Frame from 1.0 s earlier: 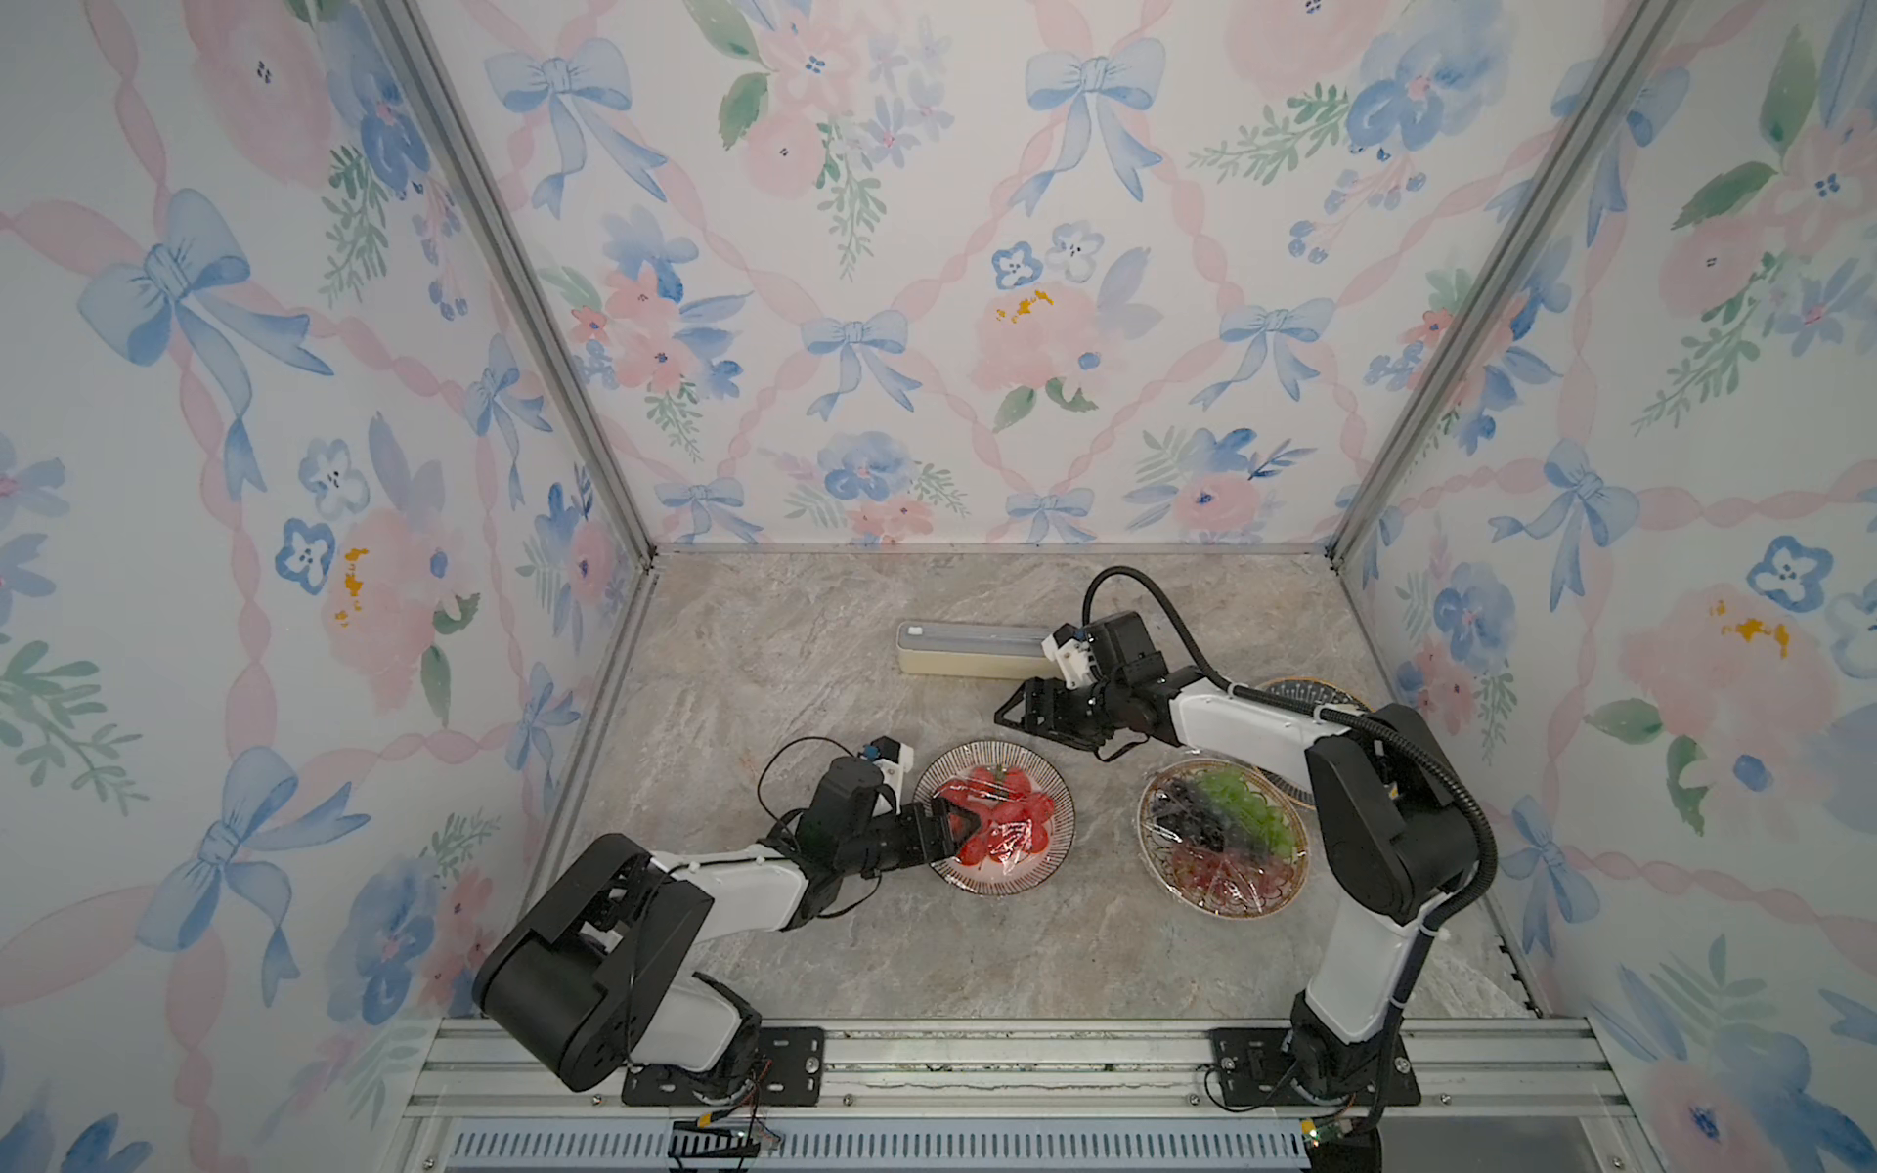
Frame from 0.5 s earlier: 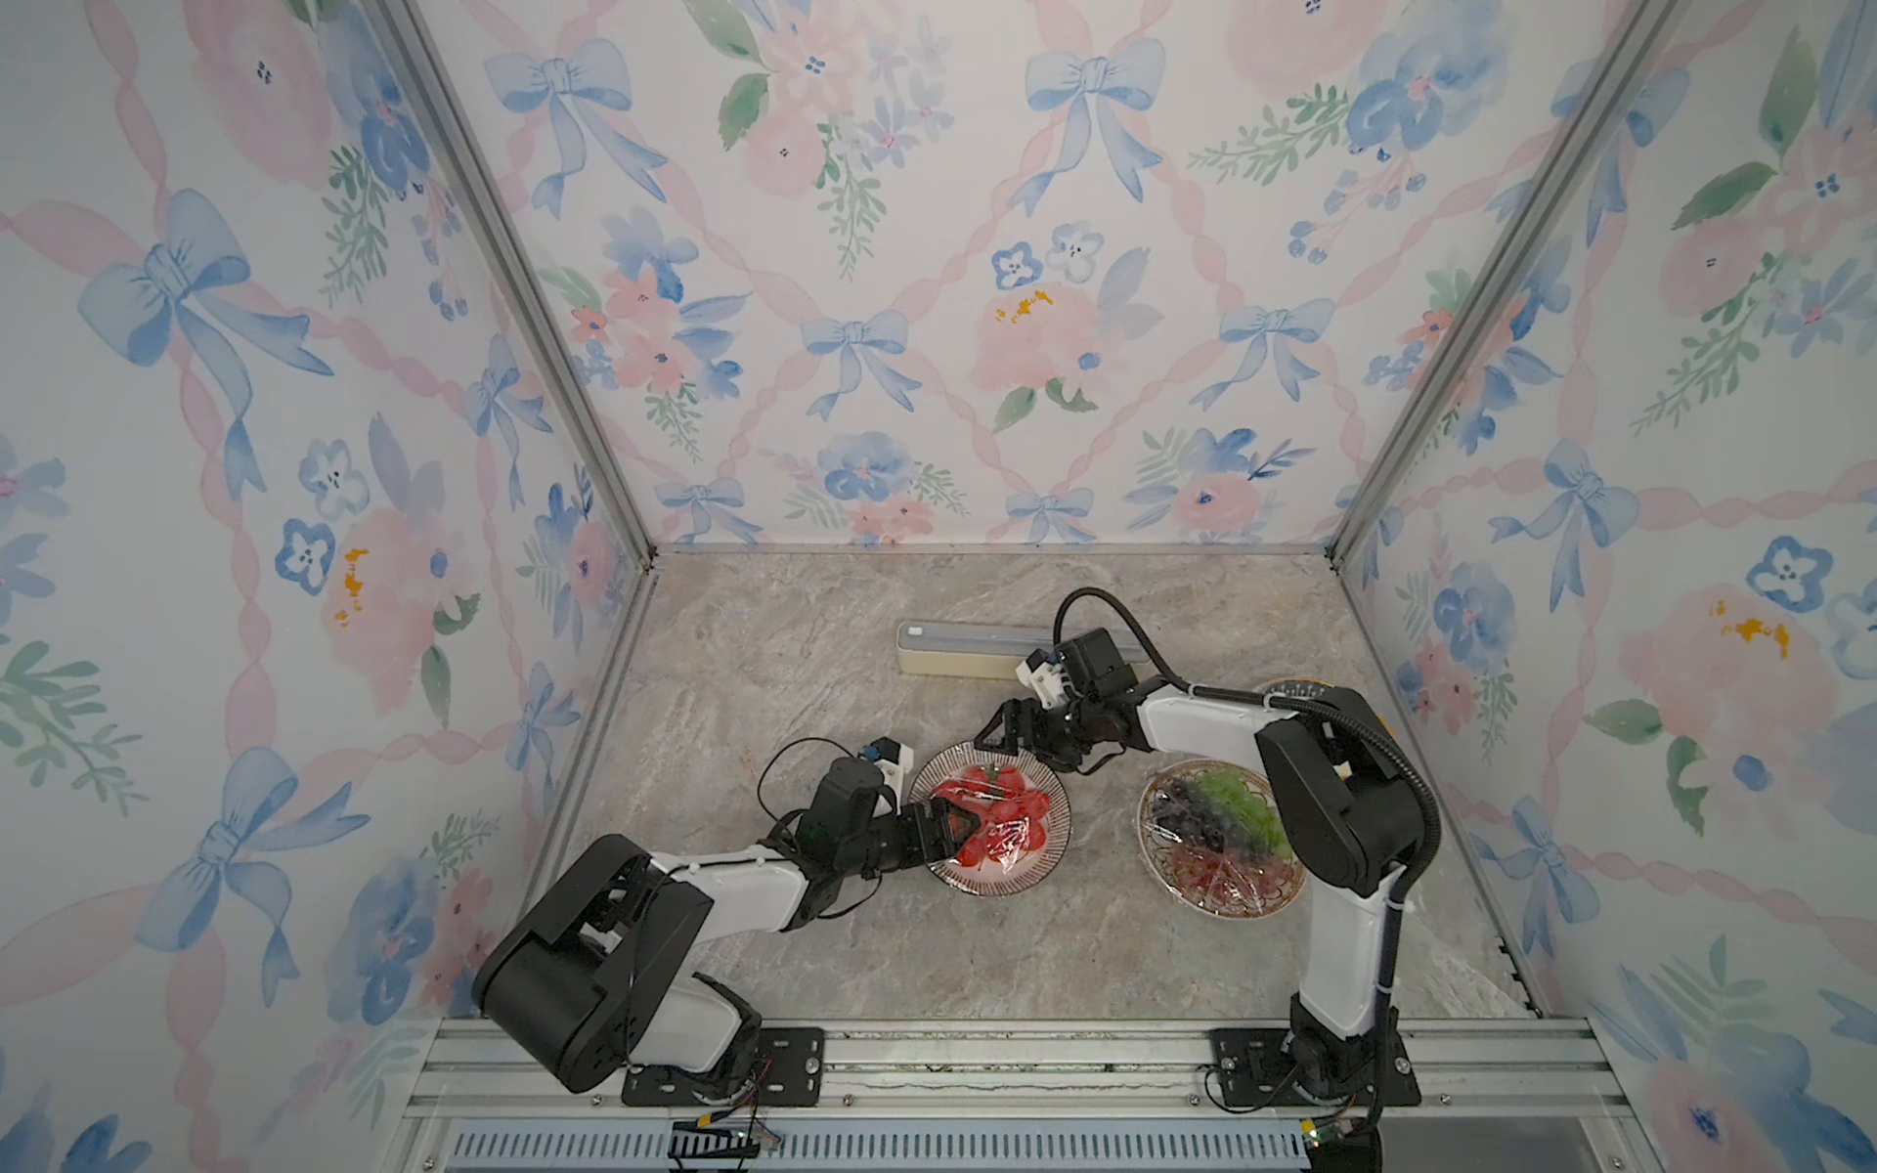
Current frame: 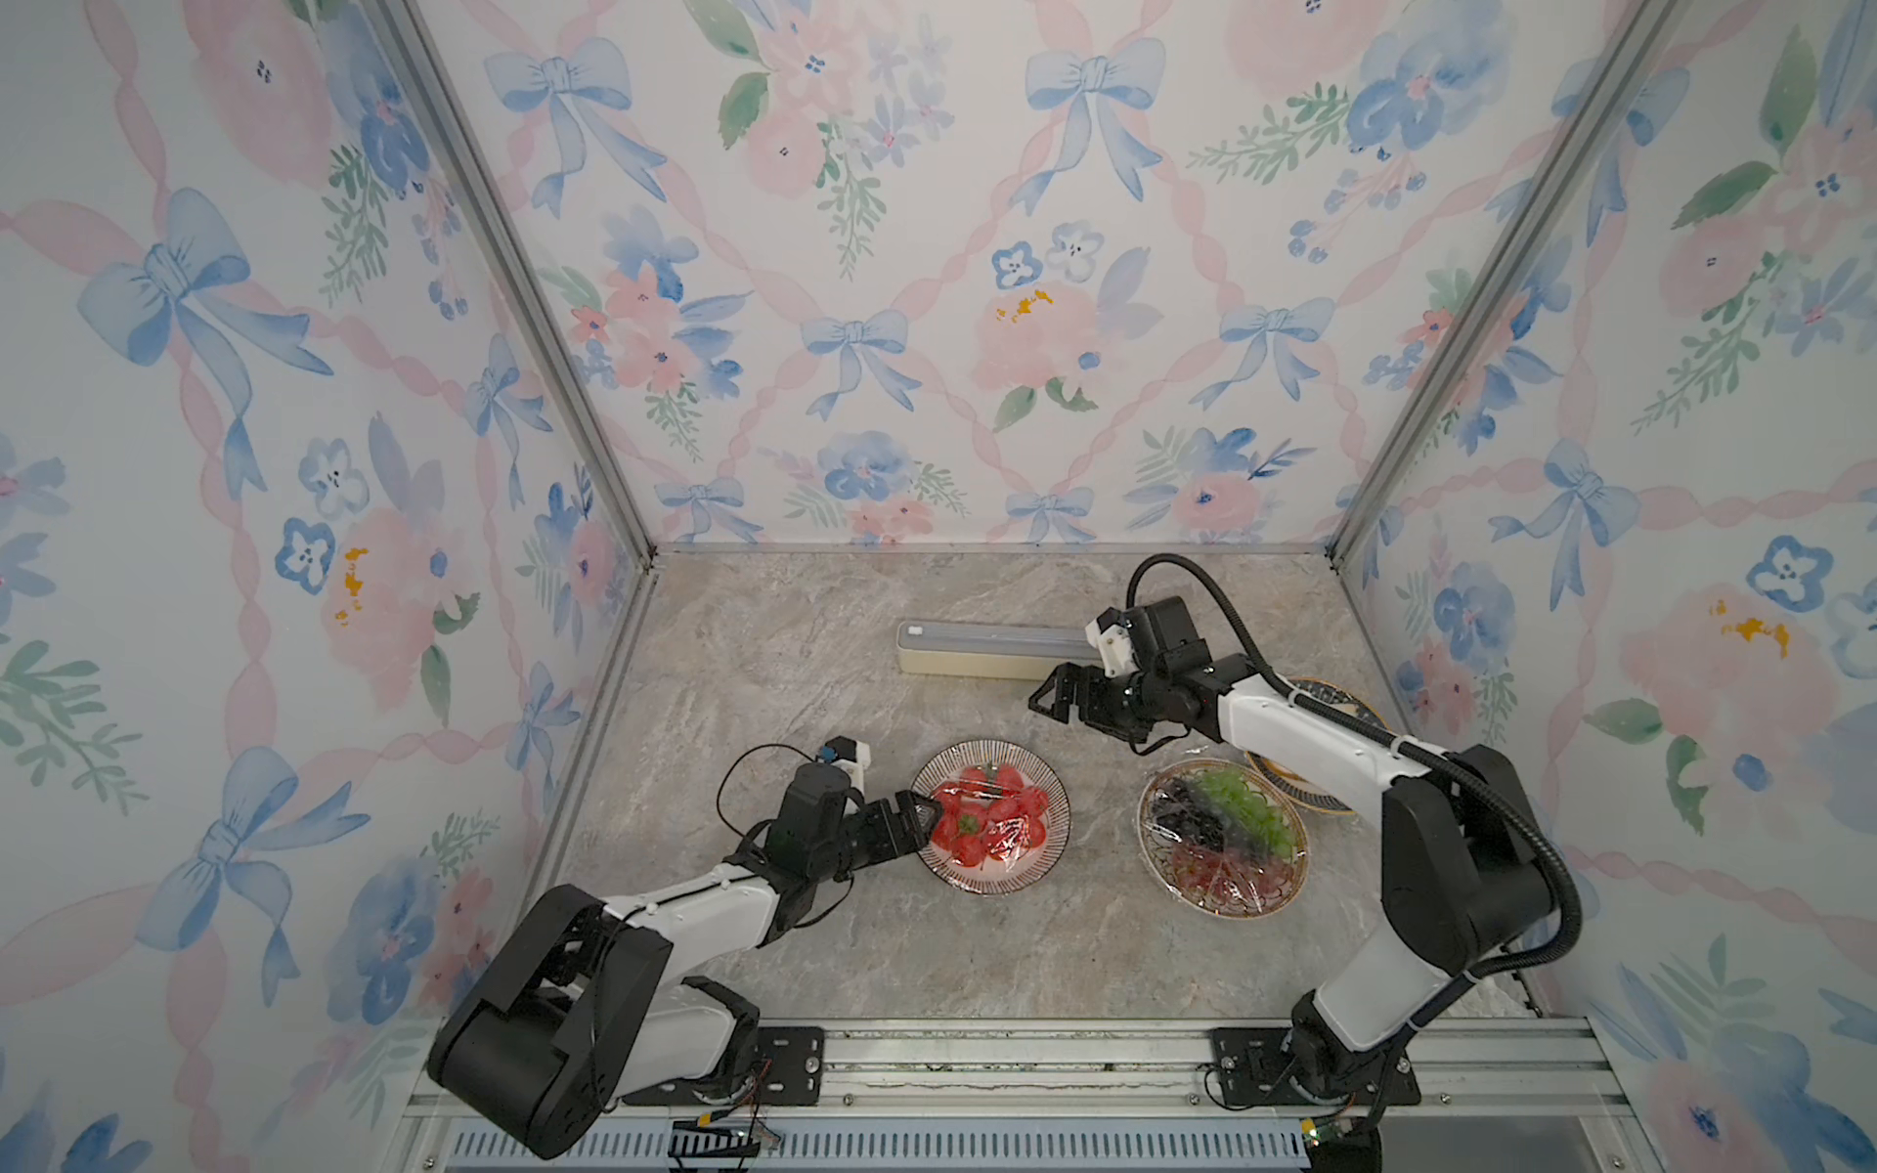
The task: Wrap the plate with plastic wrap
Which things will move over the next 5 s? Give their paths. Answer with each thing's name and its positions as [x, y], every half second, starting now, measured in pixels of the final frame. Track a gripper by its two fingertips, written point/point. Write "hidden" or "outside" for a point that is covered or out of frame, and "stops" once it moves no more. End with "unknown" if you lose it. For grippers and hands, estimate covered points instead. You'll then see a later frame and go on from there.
robot's left gripper: [889, 827]/[939, 810] [895, 821]/[943, 808] [928, 840]/[975, 832] [923, 834]/[972, 826] [901, 826]/[947, 811] [938, 840]/[981, 830] [918, 832]/[964, 819] [811, 702]/[880, 692] [728, 719]/[804, 704] stops
robot's right gripper: [1032, 706]/[1085, 722] [1030, 808]/[1092, 832] [1000, 789]/[1055, 822] [1019, 751]/[1073, 783] [1006, 820]/[1061, 858] [980, 807]/[1027, 852] [1011, 801]/[1056, 852] [1180, 685]/[1245, 717] [1257, 740]/[1328, 763] [1229, 724]/[1296, 736] [1229, 713]/[1296, 721]

